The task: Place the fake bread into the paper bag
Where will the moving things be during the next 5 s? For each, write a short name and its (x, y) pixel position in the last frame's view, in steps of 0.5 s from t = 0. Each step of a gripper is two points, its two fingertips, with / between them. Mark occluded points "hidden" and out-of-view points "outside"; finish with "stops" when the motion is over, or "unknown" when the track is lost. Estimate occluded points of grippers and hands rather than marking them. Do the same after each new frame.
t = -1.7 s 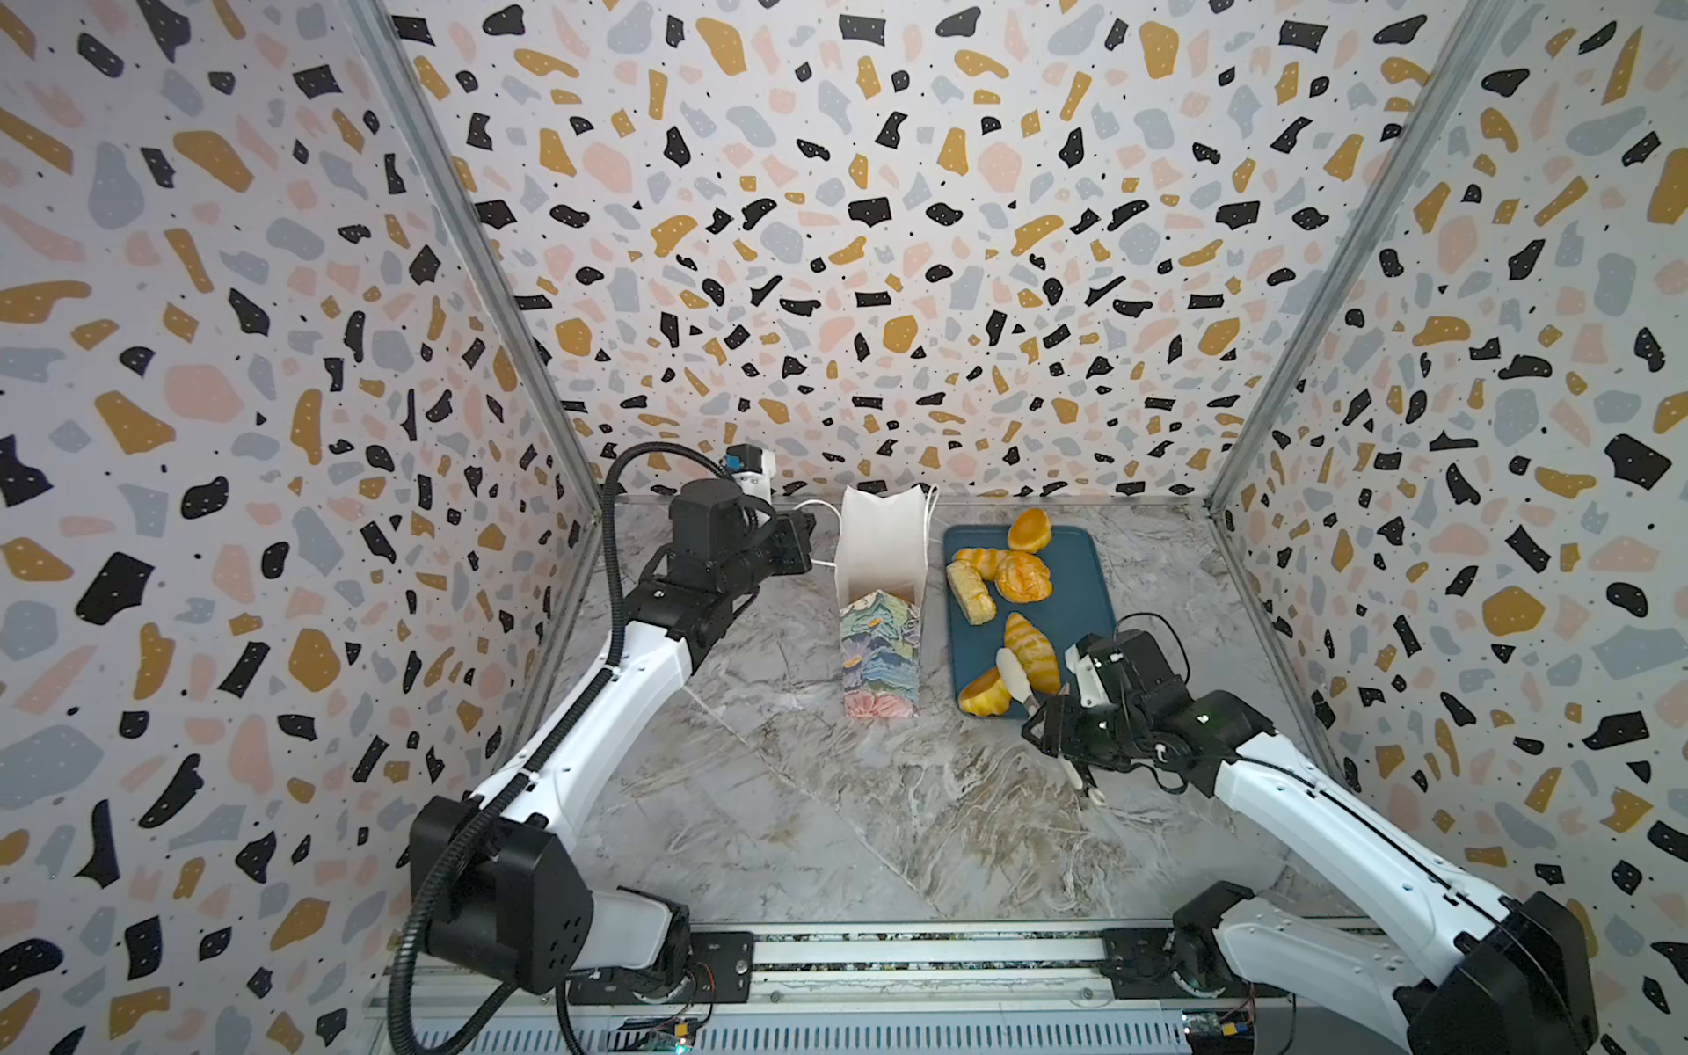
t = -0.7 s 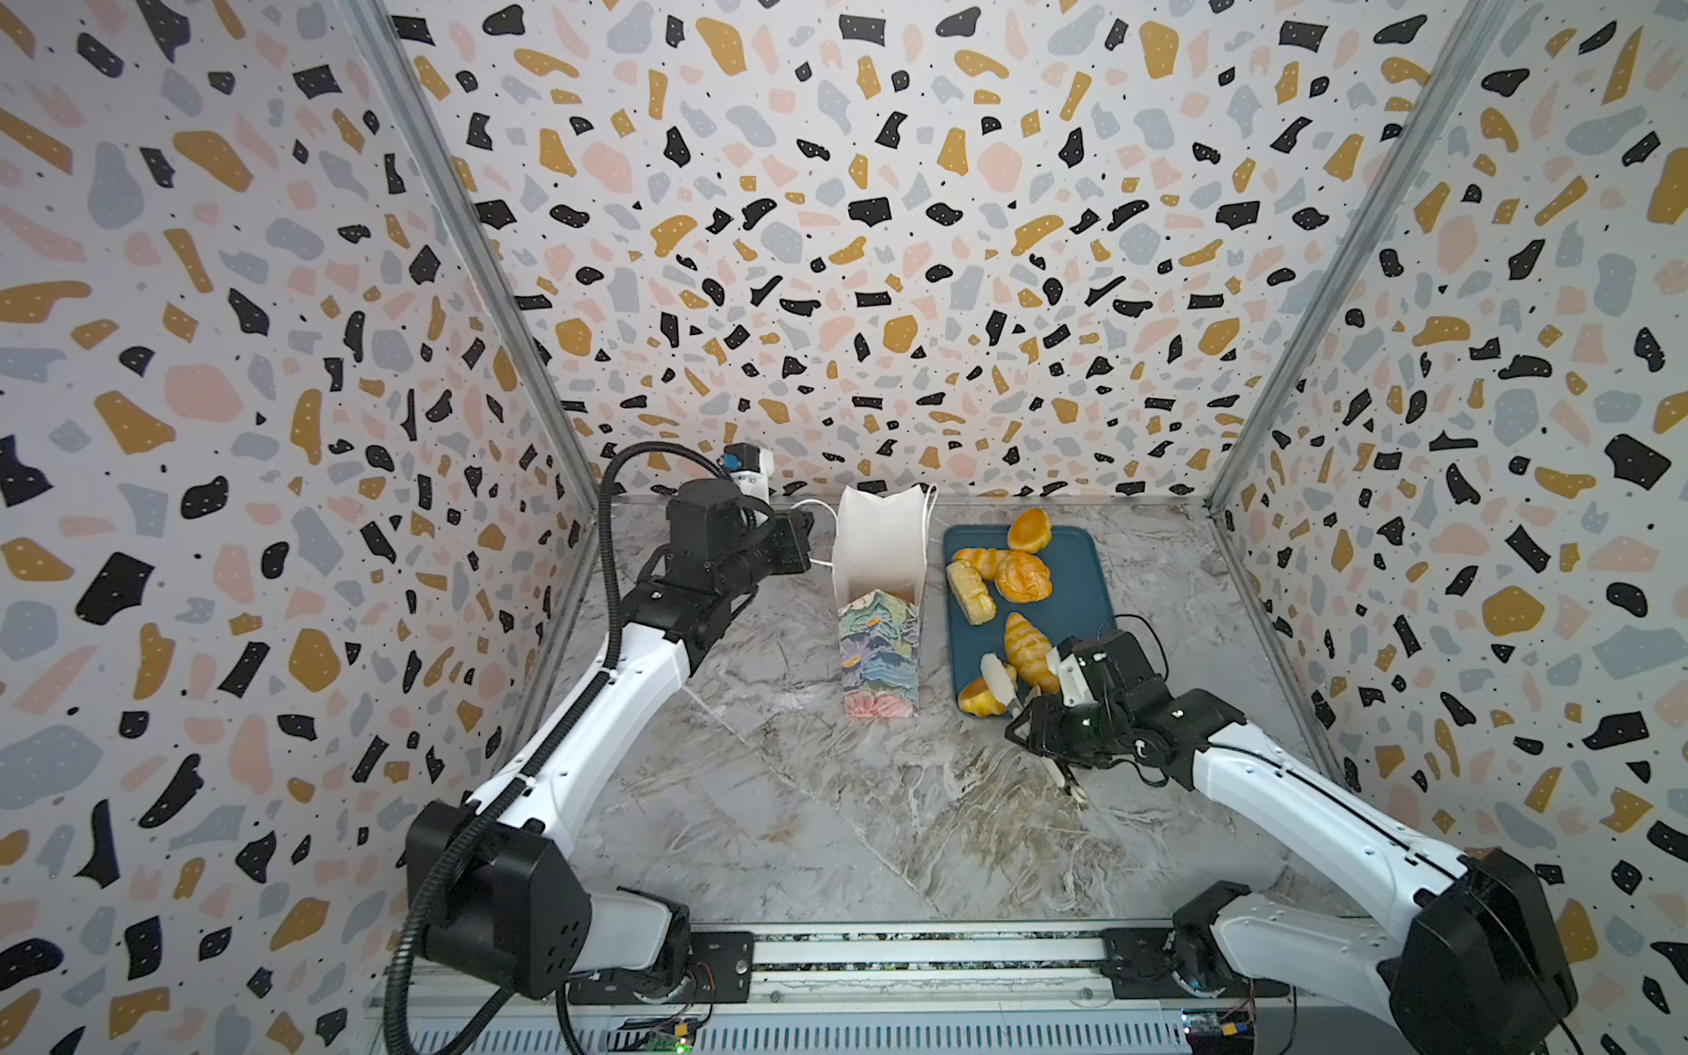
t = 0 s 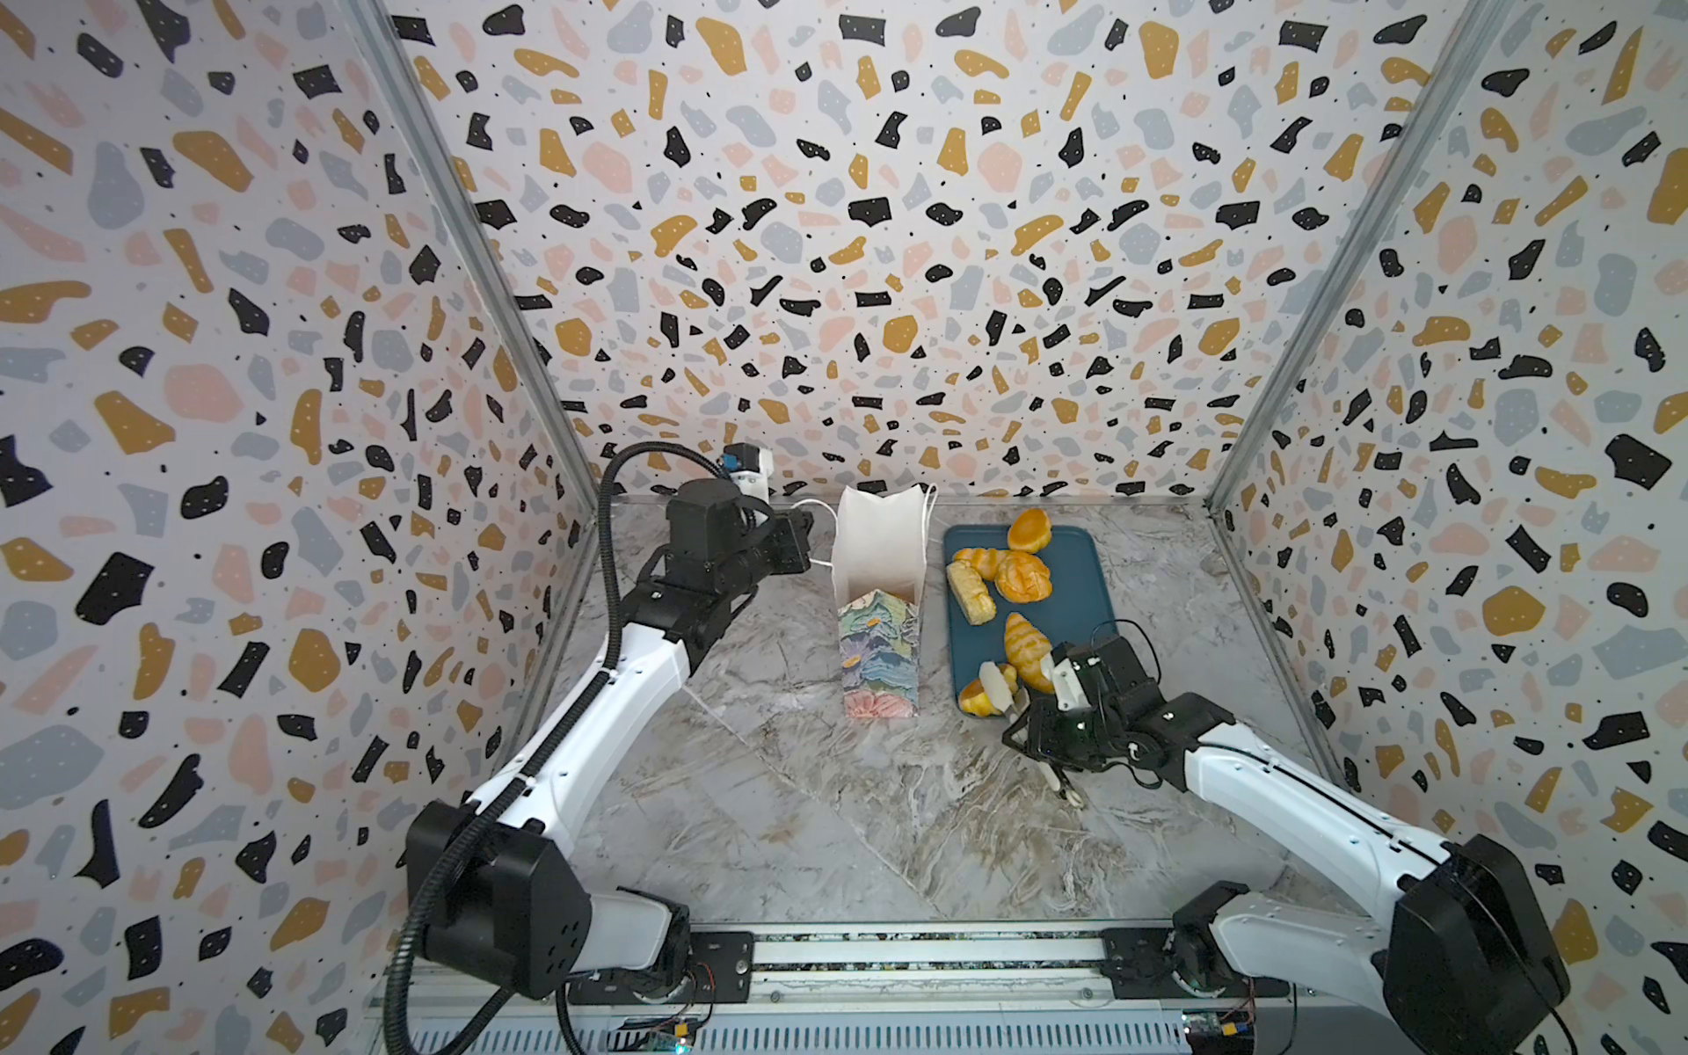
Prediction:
orange wedge-shaped bread: (989, 694) (989, 694) (989, 690) (987, 674) (987, 655) (989, 625) (994, 578) (992, 534) (992, 491) (970, 460) (922, 439)
white-tipped tongs: (1037, 731) (1038, 731) (1039, 728) (1036, 715) (1034, 699) (1037, 678) (1042, 638) (1039, 603) (1039, 567) (1023, 543) (984, 526)
robot's right gripper: (1004, 739)/(1023, 746) (1007, 741)/(1017, 745) (1007, 740)/(1017, 744) (1005, 730)/(1016, 734) (1006, 709)/(1017, 712) (1009, 681)/(1019, 685) (1014, 639)/(1024, 642) (1009, 602)/(1019, 606) (1010, 565)/(1020, 568) (997, 533)/(1006, 535) (951, 522)/(962, 522)

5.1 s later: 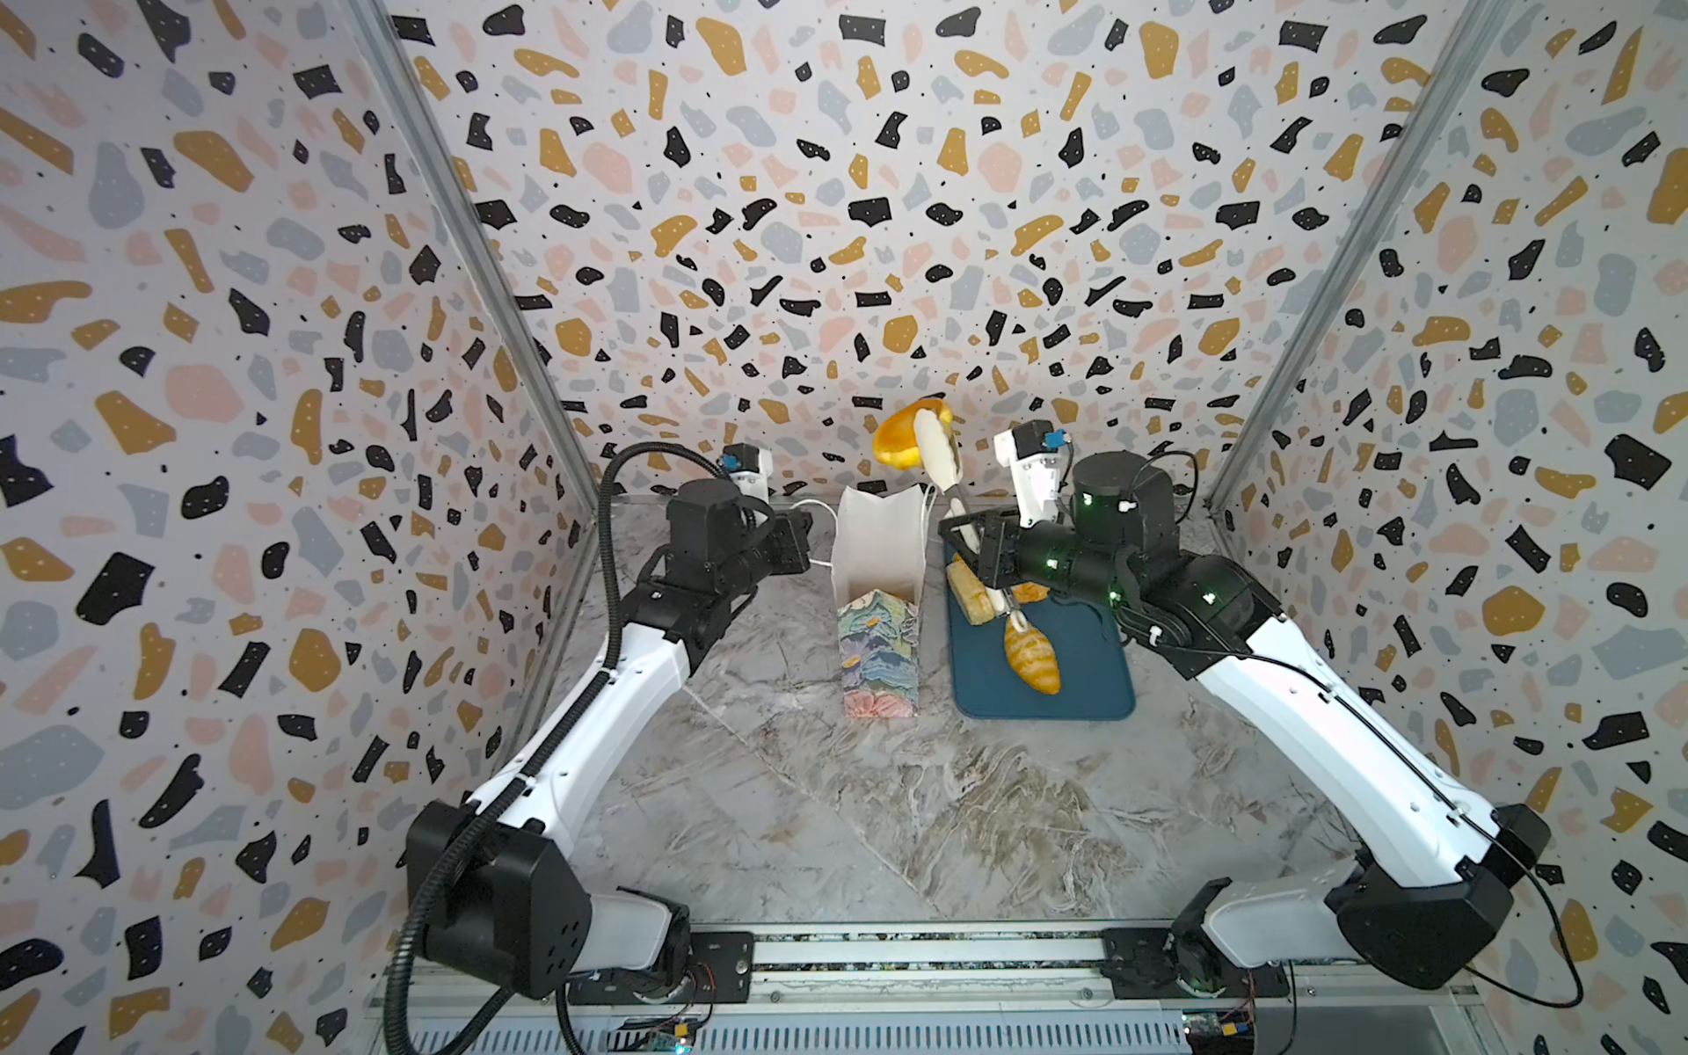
orange wedge-shaped bread: (913, 435) (889, 475) (895, 493) (897, 509) (888, 555) (881, 591) stops
white-tipped tongs: (976, 522) (949, 551) (951, 563) (954, 576) (955, 580) (957, 571) (974, 557) (1006, 565) (1033, 585) (1049, 612) (1057, 642)
robot's right gripper: (943, 526)/(954, 525) (919, 559)/(931, 557) (926, 572)/(938, 569) (930, 581)/(943, 579) (924, 592)/(946, 588) (926, 583)/(951, 578) (940, 566)/(965, 561) (985, 563)/(1010, 560) (1009, 584)/(1035, 582) (1038, 612)/(1065, 610) (1047, 657)/(1074, 655)

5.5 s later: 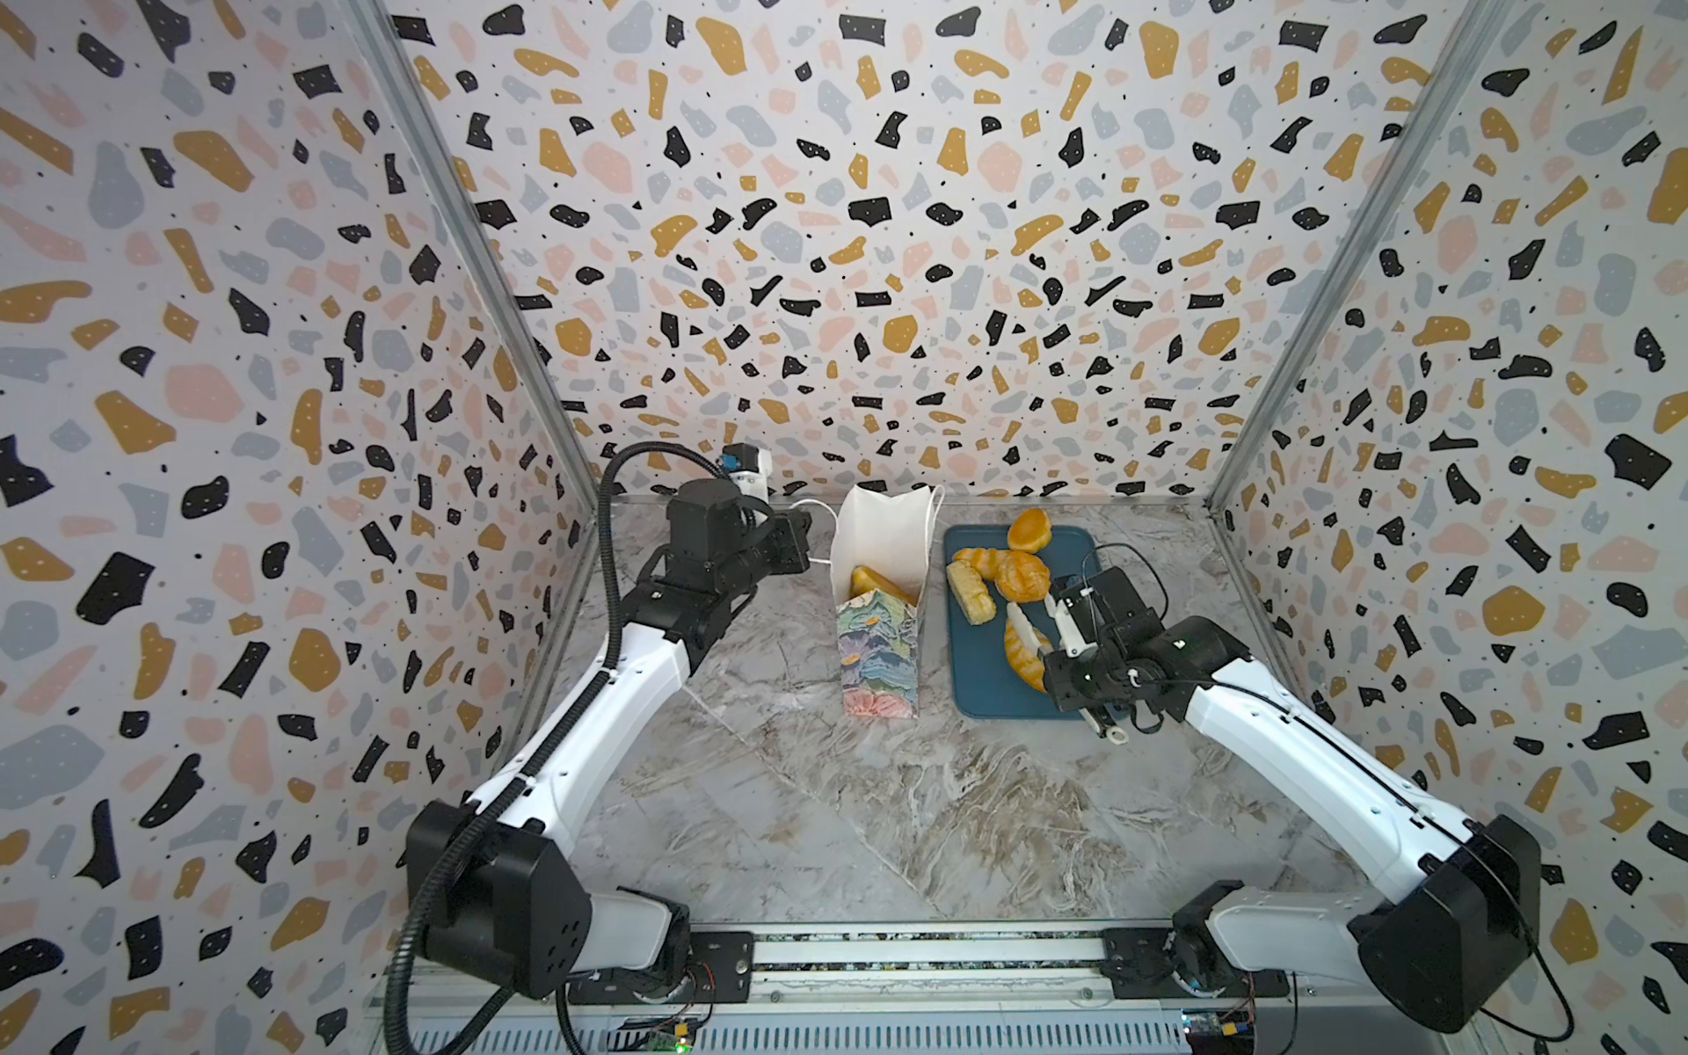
large striped croissant: (1031, 654) (1031, 654) (1031, 654) (1030, 653) (1029, 651) (1029, 650) (1031, 645) (1031, 639) (1023, 629) (1017, 614) (1015, 584)
robot's right gripper: (1047, 682)/(1074, 677) (1049, 695)/(1076, 688) (1050, 697)/(1080, 690) (1047, 704)/(1077, 696) (1045, 708)/(1073, 700) (1046, 712)/(1069, 705) (1048, 712)/(1061, 708) (1050, 704)/(1063, 700) (1039, 697)/(1052, 695) (1032, 686)/(1045, 684) (1025, 657)/(1038, 656)

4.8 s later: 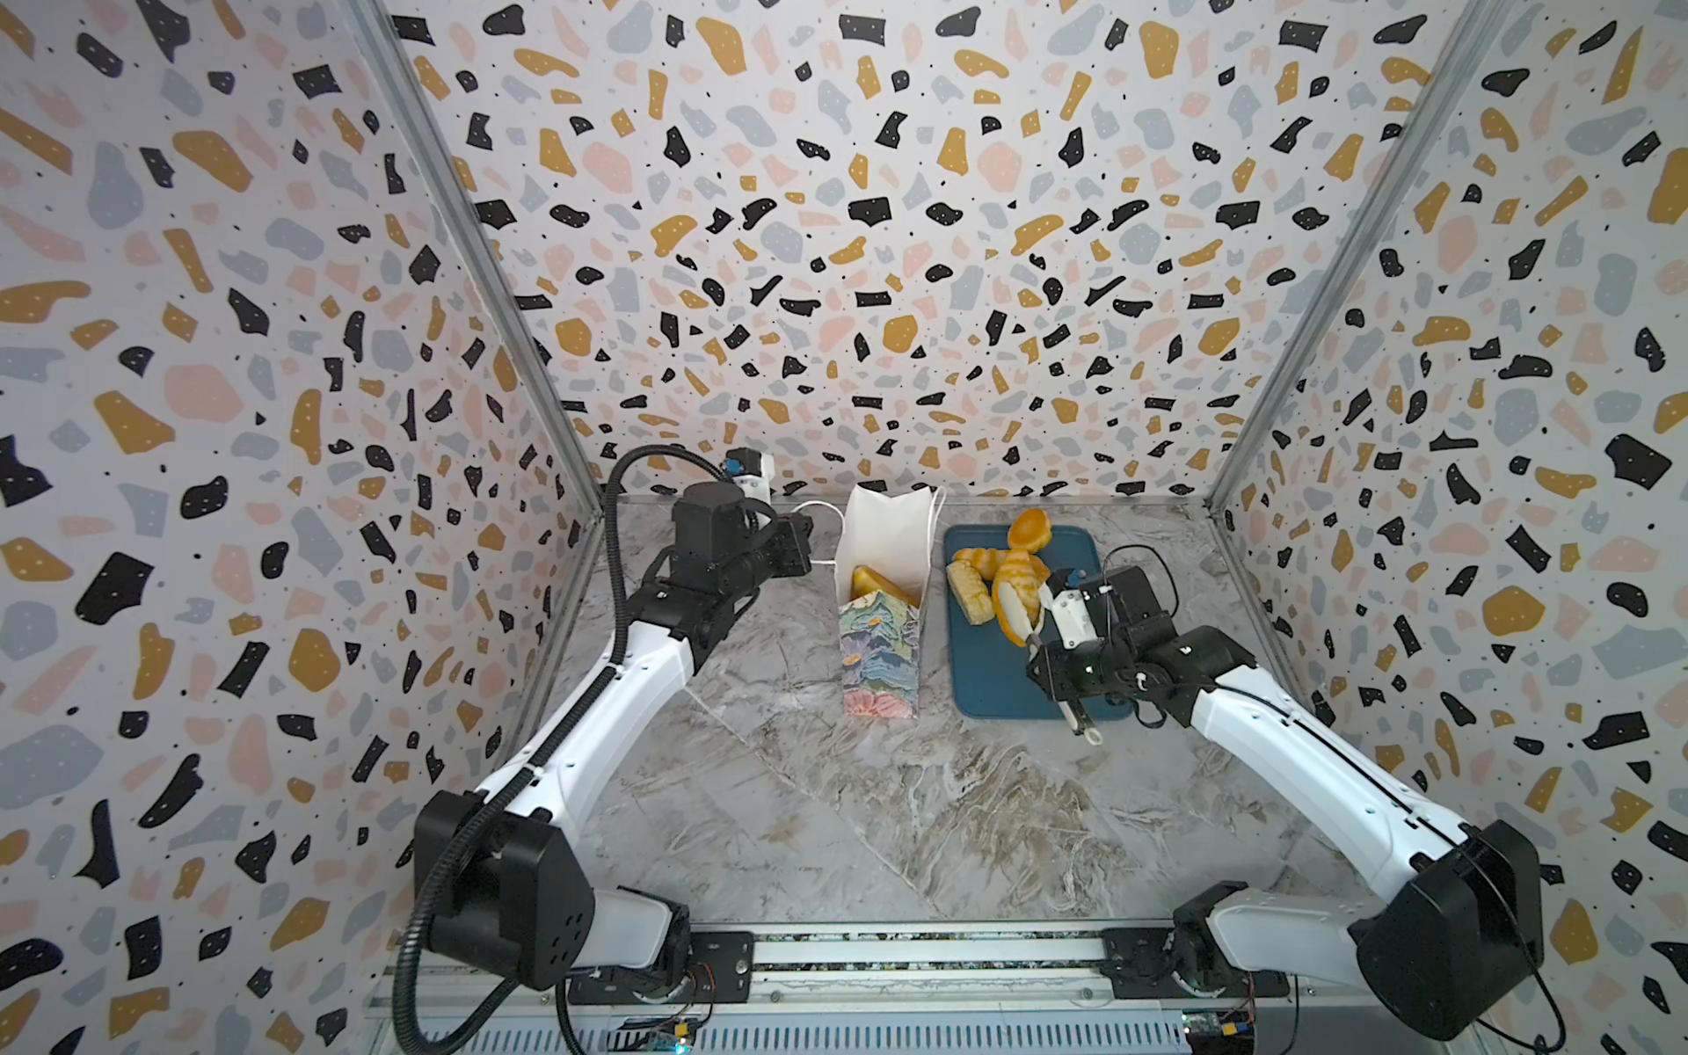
large striped croissant: (1016, 601) (1013, 550) (1014, 499) (994, 466) (955, 454) (916, 465) (886, 473) (888, 494) (887, 514) (887, 540) (889, 587)
white-tipped tongs: (1047, 662) (1047, 625) (1046, 581) (1032, 558) (997, 547) (961, 557) (933, 563) (932, 577) (932, 591) stops
robot's right gripper: (1028, 671)/(1042, 670) (1022, 631)/(1035, 630) (1020, 588)/(1033, 587) (1003, 564)/(1015, 562) (969, 555)/(981, 552) (933, 570)/(945, 566) (908, 574)/(920, 570) (909, 588)/(922, 583) (913, 612)/(929, 606) (914, 612)/(937, 604) (916, 602)/(941, 594)

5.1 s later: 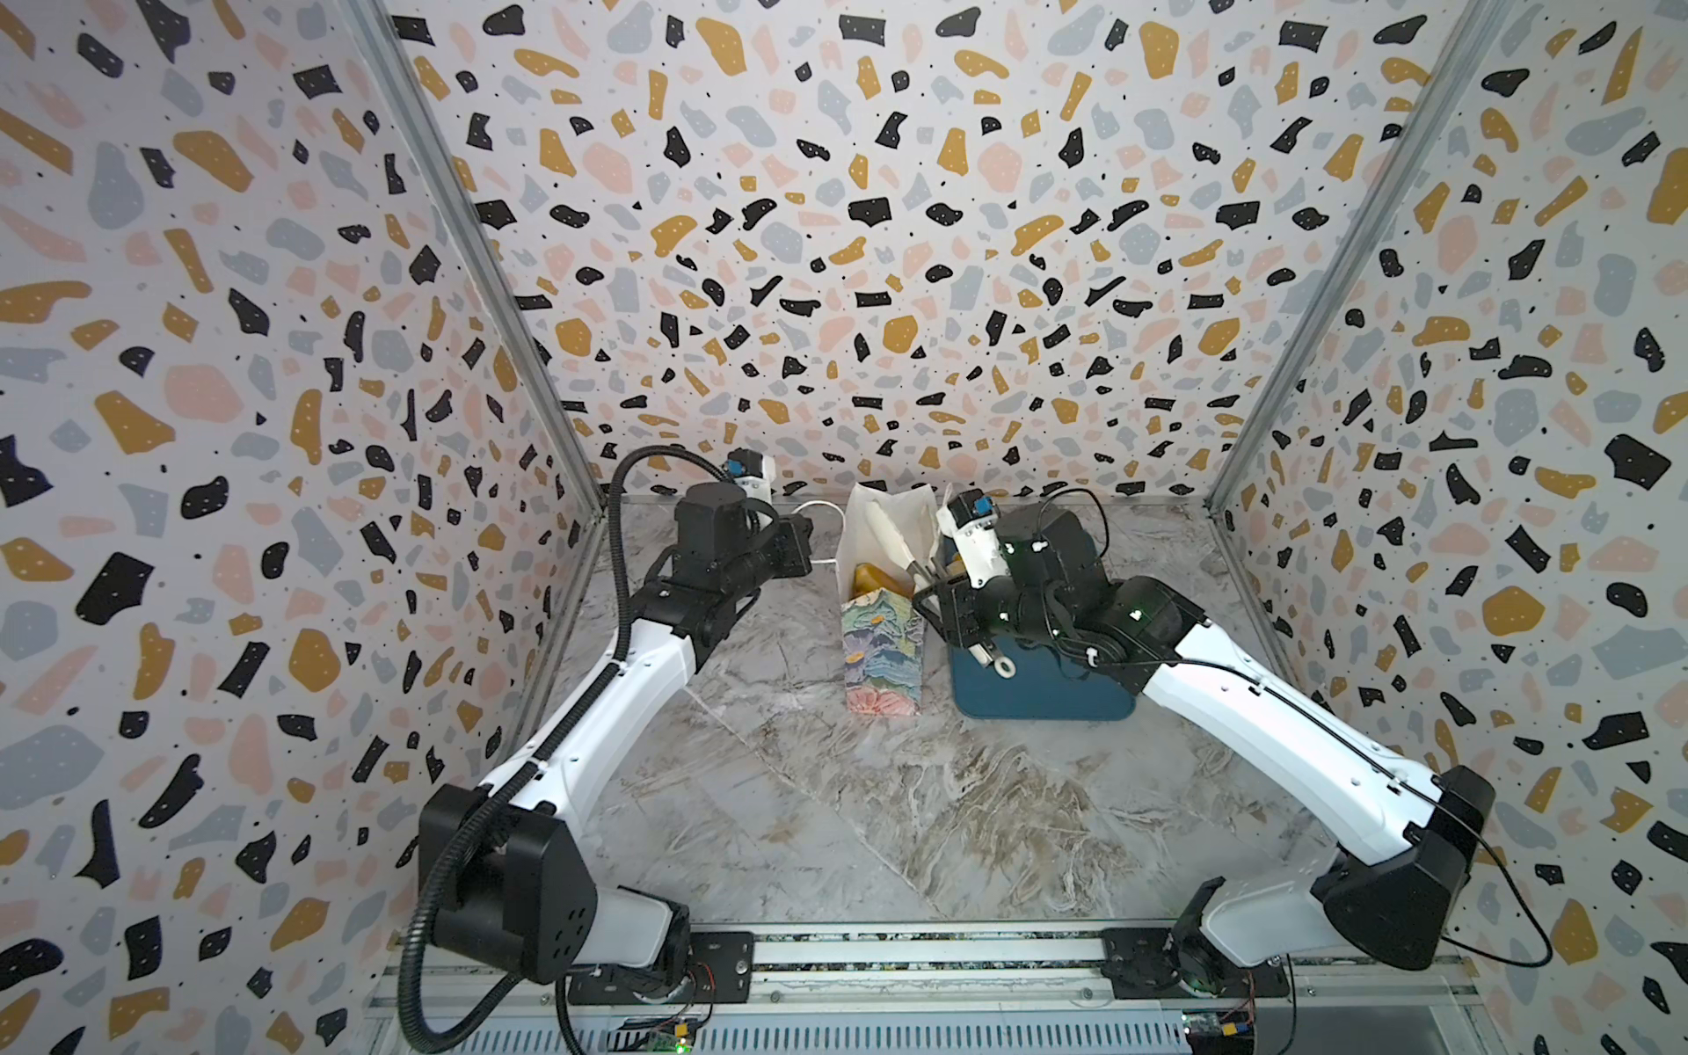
white-tipped tongs: (942, 588) (942, 575) (944, 543) (985, 550) (1026, 557) (1048, 577) (1052, 601) (1041, 620) (1030, 632) (1017, 642) (1014, 647)
robot's right gripper: (915, 600)/(939, 592) (909, 581)/(933, 573) (912, 557)/(936, 546) (977, 528)/(1002, 520) (1008, 557)/(1033, 551) (1032, 584)/(1056, 580) (1031, 607)/(1054, 603) (1018, 628)/(1039, 624) (1006, 645)/(1026, 640) (996, 658)/(1016, 652) (993, 668)/(1011, 661)

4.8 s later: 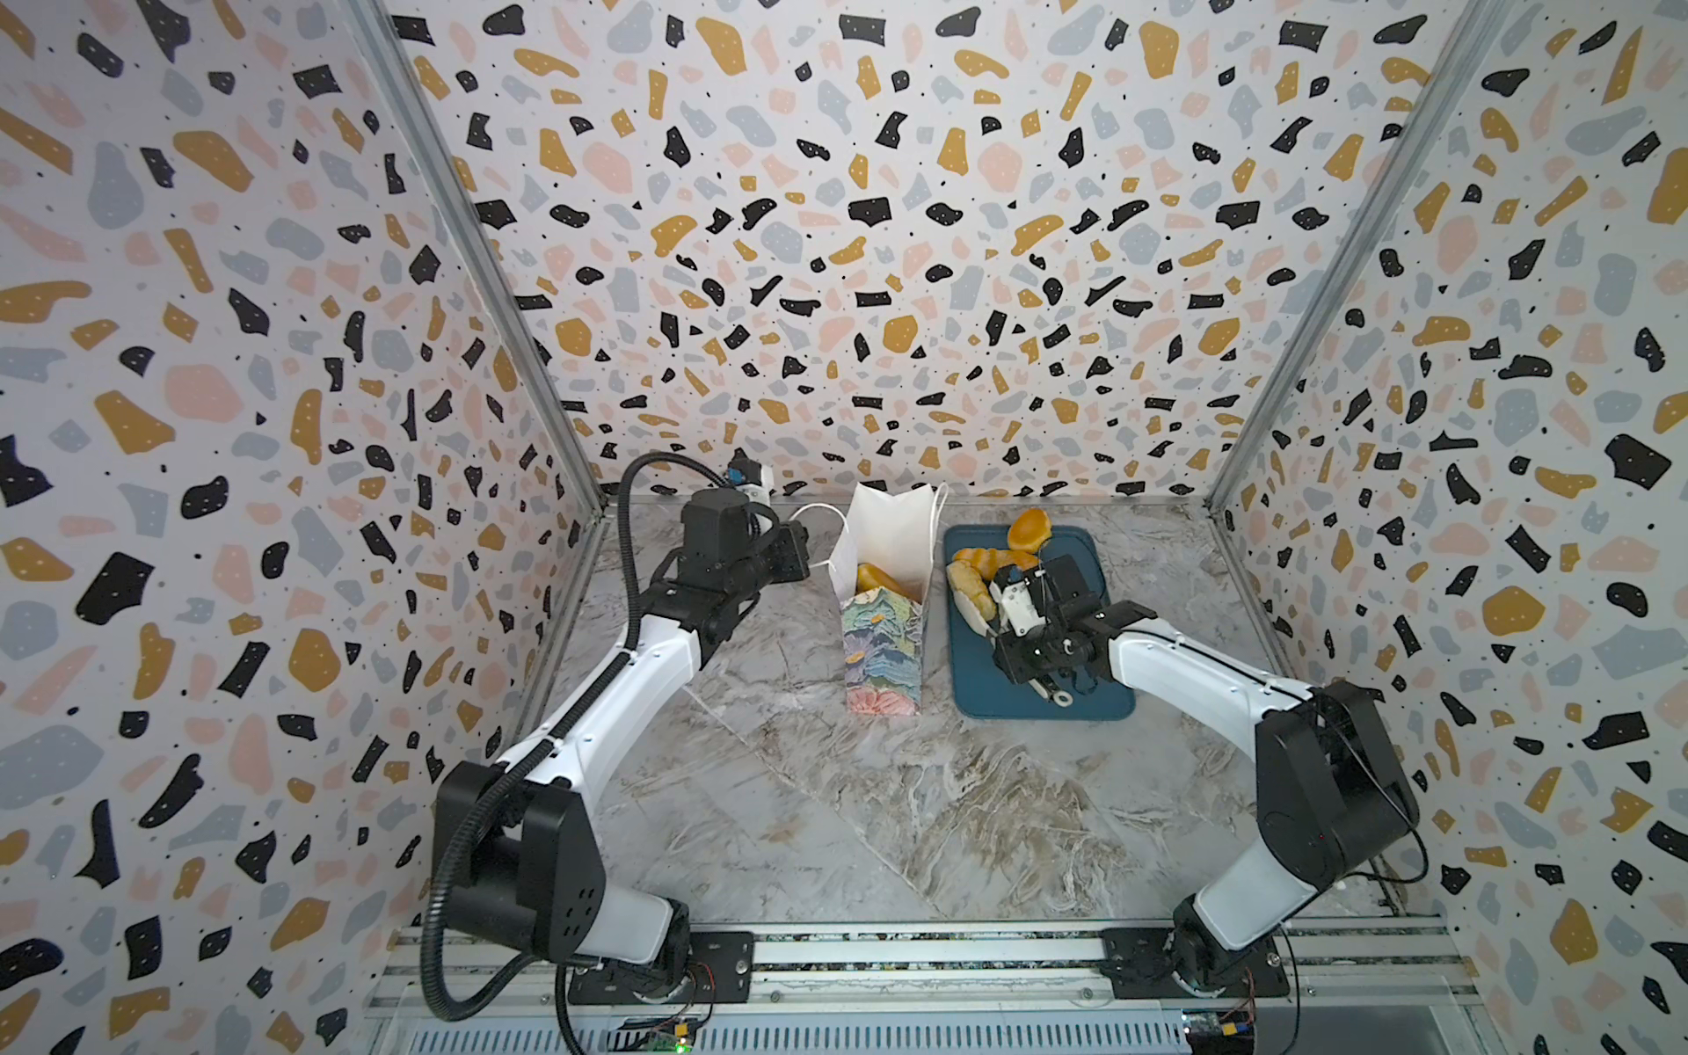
pale oblong bread roll: (971, 591) (971, 591) (968, 588) (965, 586) (968, 586) (975, 578) (982, 562) (985, 538) (988, 512) (985, 485) (976, 457)
white-tipped tongs: (1016, 644) (1013, 651) (1010, 646) (1008, 644) (1010, 646) (1018, 648) (1022, 642) (1024, 626) (1025, 606) (1023, 585) (1014, 565)
robot's right gripper: (994, 660)/(1014, 654) (991, 672)/(1009, 666) (990, 662)/(1006, 655) (992, 658)/(1003, 654) (995, 662)/(1006, 657) (1003, 664)/(1014, 660) (1004, 654)/(1015, 650) (1004, 641)/(1015, 638) (1002, 612)/(1014, 609) (1002, 590)/(1014, 587) (998, 571)/(1010, 568)

